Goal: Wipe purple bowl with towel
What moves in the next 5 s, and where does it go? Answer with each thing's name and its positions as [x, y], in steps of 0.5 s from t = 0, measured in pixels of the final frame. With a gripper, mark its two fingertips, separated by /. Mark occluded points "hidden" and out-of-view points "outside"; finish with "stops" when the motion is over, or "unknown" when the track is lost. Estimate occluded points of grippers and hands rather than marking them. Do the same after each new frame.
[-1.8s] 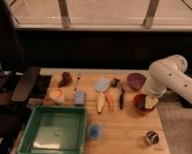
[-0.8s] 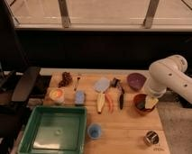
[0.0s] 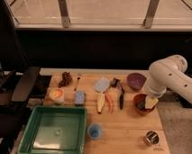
robot's right gripper: [147, 109]/[143, 91] [146, 107]/[141, 89] [131, 97]/[125, 81] [118, 94]/[112, 79] [118, 94]/[111, 79] [113, 90]/[107, 76] [109, 89]/[103, 77] [106, 91]/[99, 79] [106, 92]/[100, 80] [106, 94]/[100, 82] [104, 92]/[101, 88]

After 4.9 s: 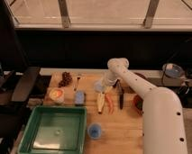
pale blue towel: [101, 85] [100, 85] [105, 80] [116, 73] [128, 72] [136, 74] [136, 73] [136, 73] [137, 75] [137, 77] [138, 78]
robot's right gripper: [104, 93]/[101, 87] [103, 90]/[102, 89] [106, 83]/[105, 82] [117, 75]/[117, 74] [132, 72]/[132, 71] [135, 75]/[135, 74] [135, 75]/[135, 74] [137, 74]/[137, 73] [138, 77]/[138, 76] [137, 80]/[137, 79] [138, 82]/[139, 81]

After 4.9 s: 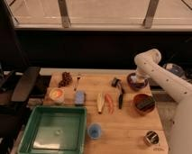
pale blue towel: [137, 79] [138, 76] [133, 77] [134, 79] [138, 78] [134, 78] [133, 78] [137, 78] [134, 78] [134, 78] [140, 79]
robot's right gripper: [138, 82]/[138, 81] [140, 79]/[140, 78] [133, 79]/[133, 78] [134, 82]/[134, 81] [141, 80]/[141, 79] [134, 79]/[134, 78] [129, 81]/[129, 80] [139, 81]/[139, 80] [137, 77]/[136, 76] [128, 80]/[128, 79] [137, 82]/[137, 81]

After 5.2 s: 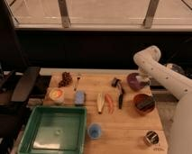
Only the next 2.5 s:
pale blue towel: [142, 79] [143, 78] [135, 79] [139, 81] [139, 78] [135, 74]
robot's right gripper: [143, 81]/[143, 80] [144, 79]/[144, 78] [134, 81]/[134, 80] [140, 84]/[140, 83] [142, 79]/[142, 78] [135, 76]/[135, 75]

